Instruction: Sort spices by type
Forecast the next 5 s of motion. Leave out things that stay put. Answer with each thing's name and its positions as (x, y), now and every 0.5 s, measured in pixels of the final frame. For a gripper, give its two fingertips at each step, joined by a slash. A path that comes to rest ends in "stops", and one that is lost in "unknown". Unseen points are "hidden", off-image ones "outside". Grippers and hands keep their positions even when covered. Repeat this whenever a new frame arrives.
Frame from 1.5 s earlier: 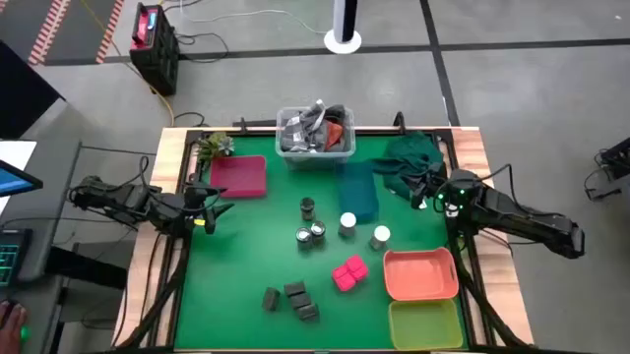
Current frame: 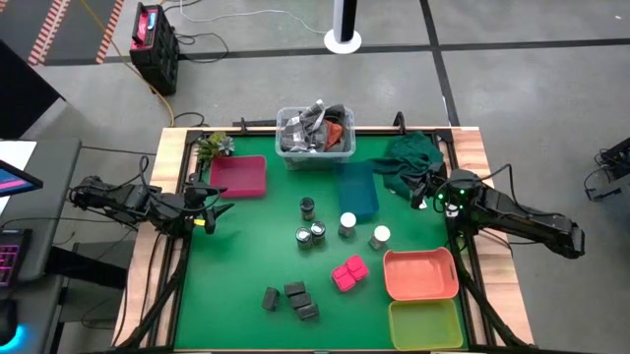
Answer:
robot's left gripper: (229, 190)/(234, 204) (230, 189)/(235, 202) (230, 175)/(230, 182) (226, 169)/(225, 171) (227, 170)/(226, 172) (238, 185)/(242, 197) (267, 224)/(273, 237) (298, 193)/(307, 205) (311, 194)/(319, 210) (304, 196)/(311, 213) (301, 205)/(305, 215)
robot's right gripper: (400, 175)/(403, 173) (400, 175)/(403, 173) (400, 172)/(402, 170) (408, 164)/(407, 161) (379, 170)/(380, 166) (353, 183)/(355, 177) (355, 183)/(362, 172) (359, 186)/(365, 173) (367, 183)/(373, 169) stops

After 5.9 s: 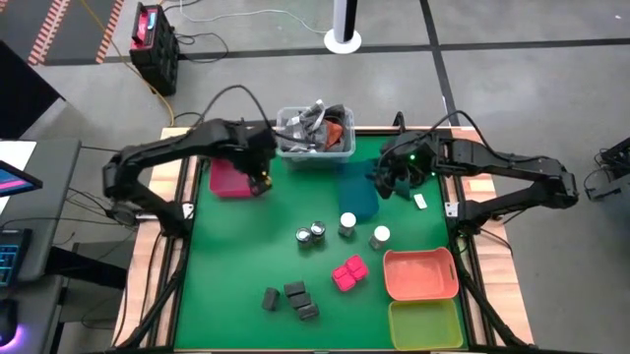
black-lidded spice jar: (260, 184) (233, 183) (235, 182) (234, 179) (231, 178) stops
robot's left gripper: (255, 167)/(261, 179) (224, 170)/(233, 179) (223, 173)/(233, 180) (222, 171)/(237, 179) (223, 159)/(239, 168) (266, 174)/(271, 190) (264, 229)/(266, 245) (258, 269)/(270, 282) (259, 296)/(278, 304) (257, 292)/(276, 298) (257, 295)/(276, 303)
robot's right gripper: (365, 175)/(373, 164) (352, 177)/(361, 166) (346, 178)/(354, 165) (347, 182)/(352, 168) (348, 186)/(353, 172) (348, 183)/(355, 171) (350, 176)/(358, 164) (351, 164)/(358, 150) (351, 164)/(357, 148) (351, 171)/(355, 154) (351, 172)/(355, 155)

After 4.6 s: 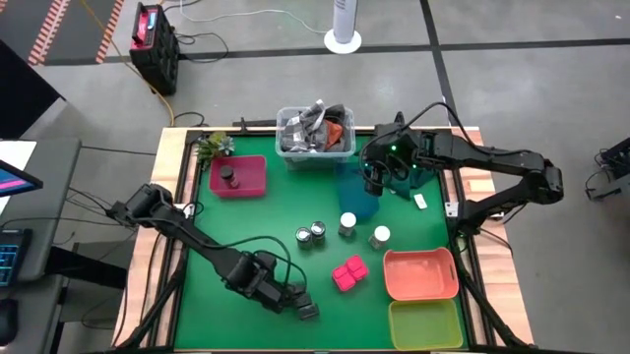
small black box: (271, 299) hidden hidden (266, 277) (286, 235) (307, 194) (336, 187) (348, 197) stops
robot's left gripper: (257, 293)/(276, 299) (258, 294)/(276, 303) (265, 297)/(272, 301) (250, 257)/(256, 265) (269, 203)/(271, 211) (315, 180)/(316, 188) (342, 178)/(342, 185) (357, 185)/(357, 192) (351, 188)/(351, 196) (349, 186)/(350, 197) (356, 168)/(358, 183)
robot's right gripper: (351, 171)/(355, 154) (351, 172)/(355, 155) (351, 172)/(355, 155) (352, 180)/(354, 163) (361, 179)/(367, 164) (380, 184)/(390, 173) (396, 184)/(407, 174) (397, 185)/(407, 173) (393, 184)/(403, 172) stops

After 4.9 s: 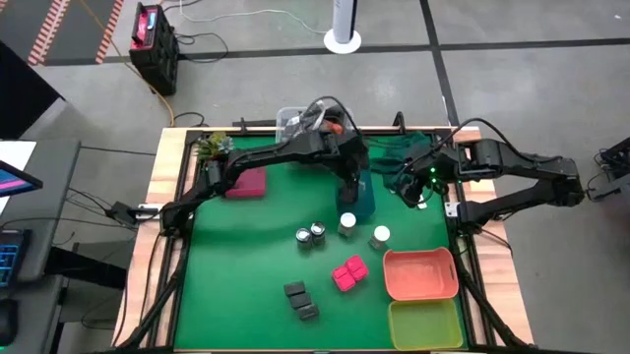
white-lidded spice jar: (379, 238) (379, 238) (379, 238) (379, 238) (379, 238) (379, 238) (379, 238) (379, 238) (381, 235) (401, 241) hidden
robot's left gripper: (356, 170)/(358, 185) (353, 179)/(355, 195) (355, 199)/(353, 214) (344, 221)/(342, 233) (299, 192)/(303, 203) (268, 175)/(276, 189) (255, 178)/(263, 193) (246, 170)/(255, 183) (244, 167)/(253, 181) (243, 166)/(253, 179) (250, 157)/(261, 170)
robot's right gripper: (393, 184)/(403, 172) (402, 187)/(410, 175) (395, 219)/(401, 206) (395, 236)/(400, 221) (384, 240)/(388, 221) (373, 242)/(382, 221) (375, 243)/(384, 226) (376, 236)/(383, 224) (379, 231)/(386, 220) (397, 230)/(403, 216) (422, 268)/(426, 252)

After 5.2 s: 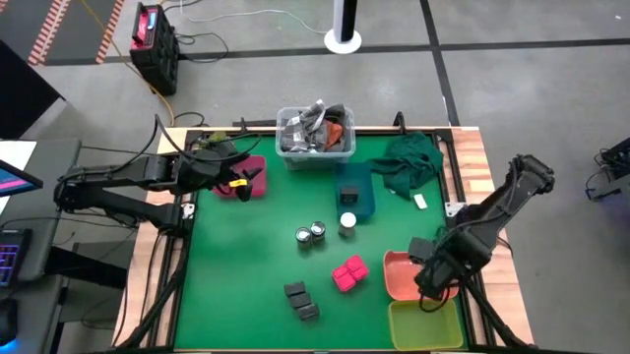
robot's left gripper: (252, 156)/(262, 169) (253, 156)/(263, 169) (254, 159)/(264, 172) (256, 162)/(264, 176) (252, 164)/(260, 177) (252, 165)/(261, 179) (252, 165)/(260, 179) (252, 165)/(260, 179) (252, 165)/(260, 179) (254, 171)/(261, 184) (253, 176)/(260, 190)
robot's right gripper: (427, 278)/(433, 263) (428, 278)/(438, 267) (429, 277)/(445, 263) (413, 269)/(426, 253) (434, 294)/(445, 276) (428, 287)/(438, 268) (428, 285)/(437, 267) (430, 287)/(434, 275) (445, 296)/(449, 284) (431, 278)/(442, 272) (426, 279)/(439, 275)

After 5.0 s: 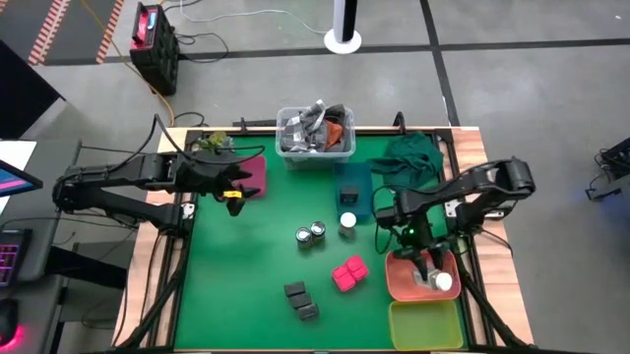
white-lidded spice jar: (434, 279) (436, 276) (439, 276) (430, 278) (429, 278) (429, 278) hidden hidden hidden (425, 267) (425, 267)
robot's left gripper: (253, 176)/(260, 190) (251, 179)/(257, 194) (251, 180)/(257, 194) (251, 179)/(257, 194) (249, 182)/(255, 197) (249, 184)/(254, 199) (248, 187)/(252, 201) (244, 191)/(248, 205) (240, 180)/(244, 195) stops
robot's right gripper: (426, 279)/(439, 275) (430, 275)/(444, 271) (433, 274)/(448, 270) (427, 274)/(444, 270) (435, 272)/(450, 264) (428, 279)/(443, 274) (429, 289)/(445, 283) (435, 296)/(451, 288) (431, 293)/(444, 286) (435, 283)/(445, 277) (432, 286)/(442, 277)

